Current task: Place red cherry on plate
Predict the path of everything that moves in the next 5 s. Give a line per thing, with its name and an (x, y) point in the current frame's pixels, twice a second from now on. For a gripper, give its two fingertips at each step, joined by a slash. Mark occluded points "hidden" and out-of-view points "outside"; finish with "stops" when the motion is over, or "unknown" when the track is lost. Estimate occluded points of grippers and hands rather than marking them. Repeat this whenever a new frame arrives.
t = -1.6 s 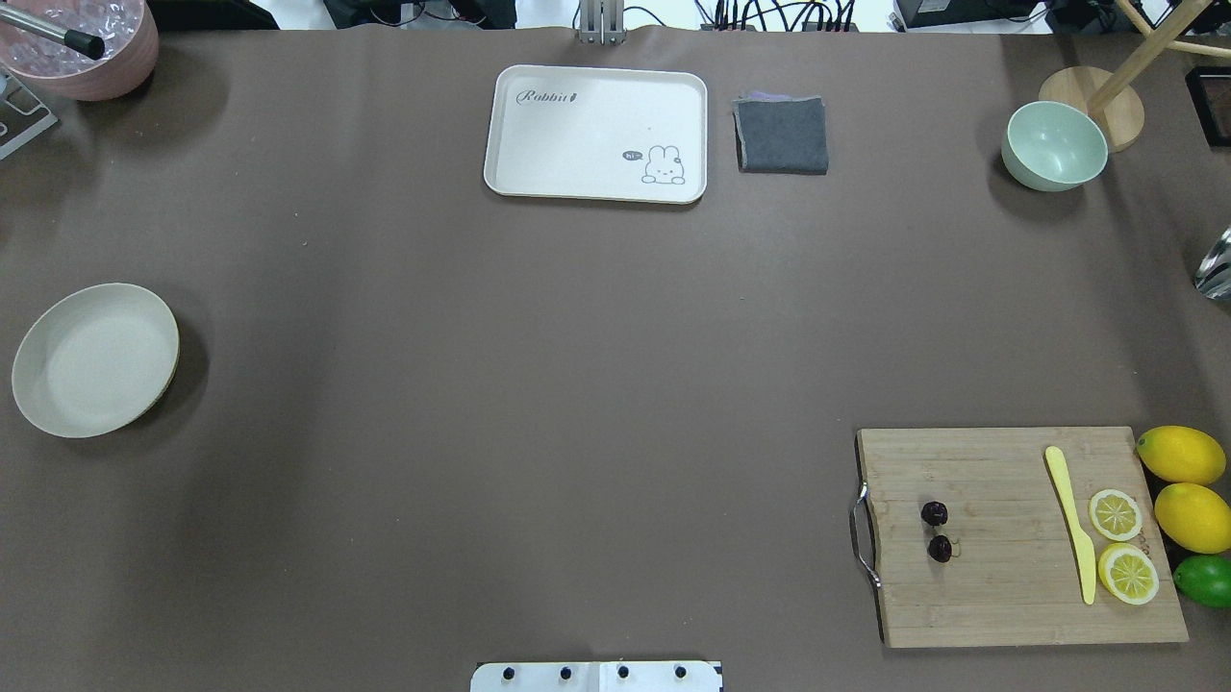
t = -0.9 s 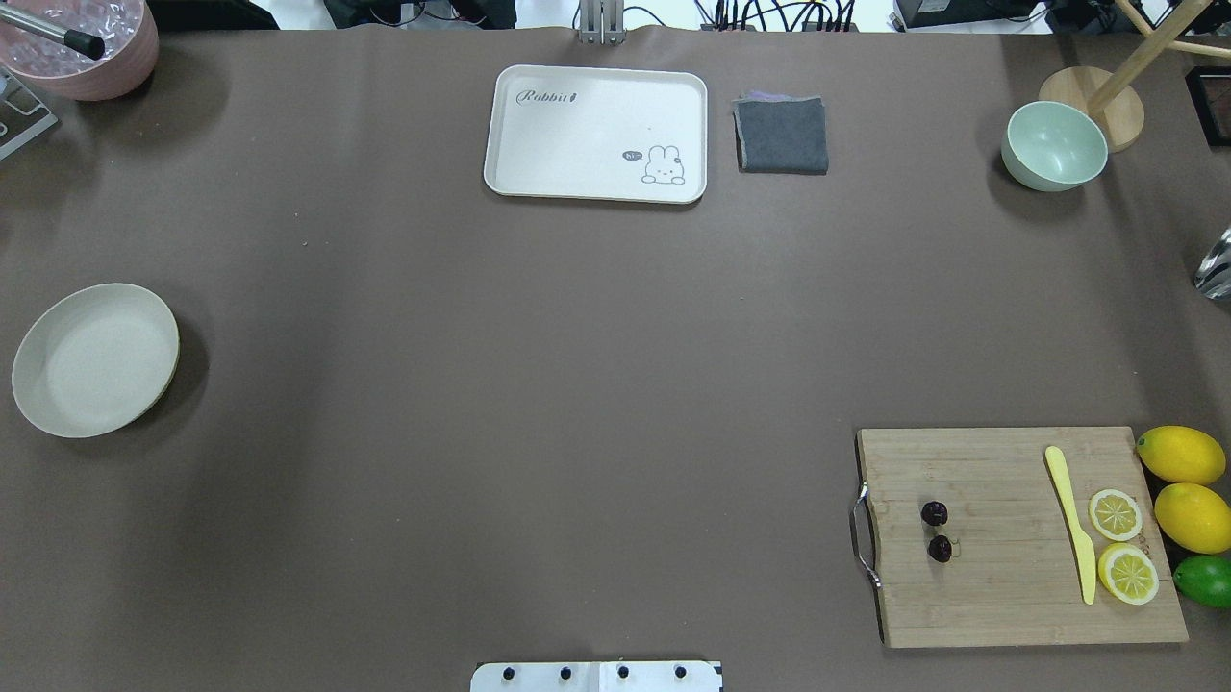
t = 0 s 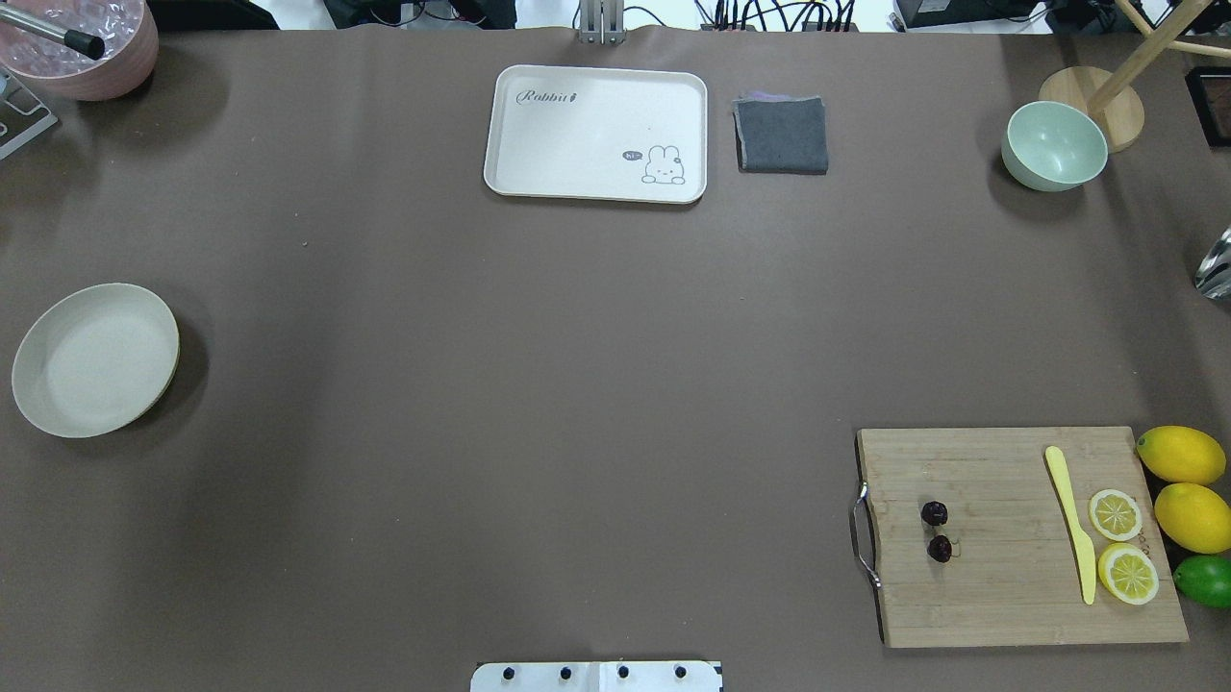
round cream plate: (96, 359) (96, 359) (96, 359) (96, 359) (96, 359) (96, 359) (96, 359) (96, 359) (94, 338) (92, 311) (121, 271)
robot's left gripper: outside outside outside outside outside outside outside (1, 336)/(58, 348) (29, 350)/(53, 355) (30, 340)/(34, 341) (27, 261)/(29, 260)

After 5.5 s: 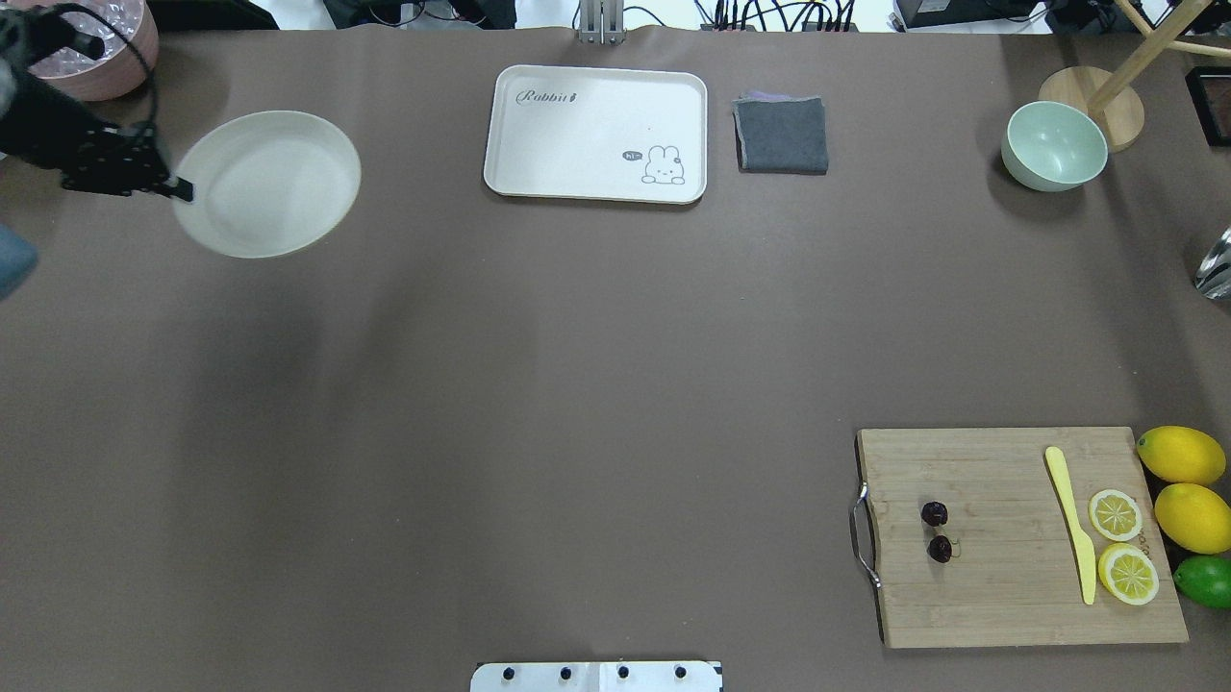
round cream plate: (265, 183) (474, 256) (593, 337) (603, 370) stops
robot's left gripper: (196, 199)/(199, 198) (435, 269)/(438, 267) (522, 361)/(525, 360) (528, 388)/(531, 387) (526, 389)/(529, 388) (508, 383)/(539, 372) (432, 305)/(496, 292) (364, 222)/(433, 217) (343, 207)/(412, 211) stops
robot's right gripper: outside outside outside outside (1167, 269)/outside (1085, 297)/(1168, 322) (984, 366)/(1065, 389) (901, 466)/(982, 480) (907, 522)/(986, 530) (922, 528)/(983, 534) (953, 525)/(953, 525)

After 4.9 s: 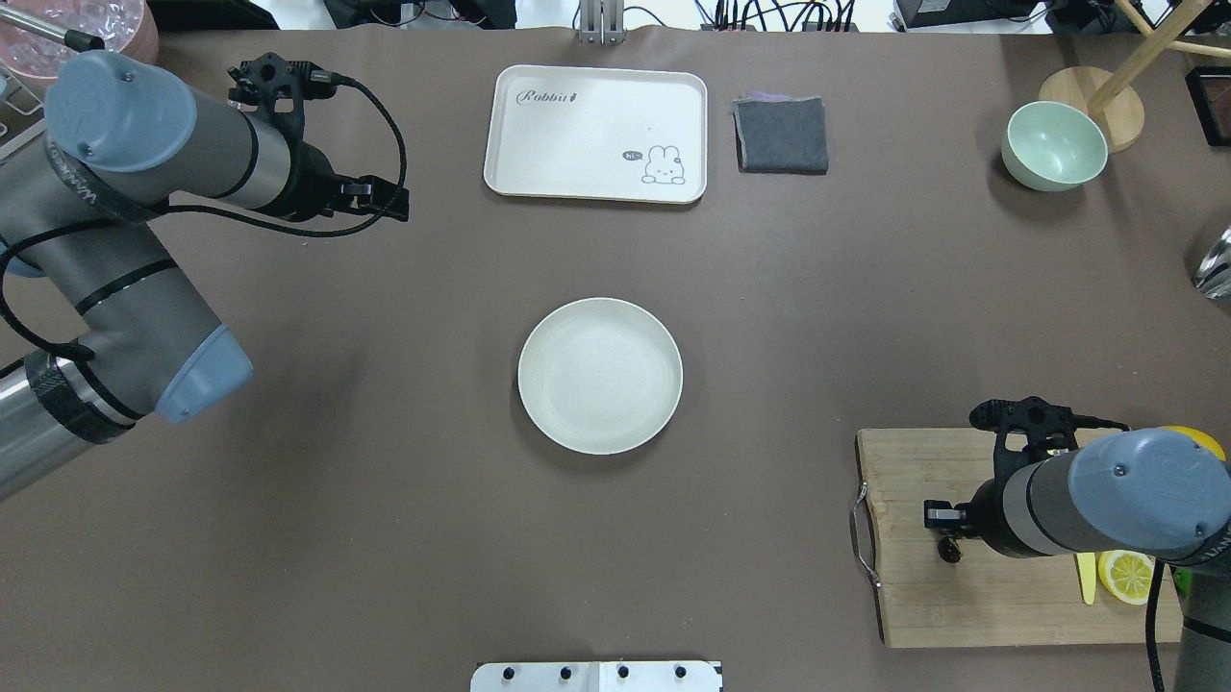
joined pair of dark red cherries: (944, 534) (913, 499) (856, 459) (731, 407) (627, 372) (600, 379) stops
robot's left gripper: (336, 208)/(405, 213) (337, 208)/(406, 213) (314, 205)/(383, 212) (192, 185)/(262, 203) (67, 177)/(140, 202) (33, 185)/(107, 209) outside/(70, 222) outside outside outside outside
robot's right gripper: (952, 526)/(955, 527) (952, 503)/(953, 503) (848, 446)/(848, 446) (700, 383)/(700, 383) (632, 363)/(632, 363) (598, 371)/(606, 372) (571, 333)/(634, 344) (740, 238)/(819, 243) (1072, 184)/(1152, 182) outside outside

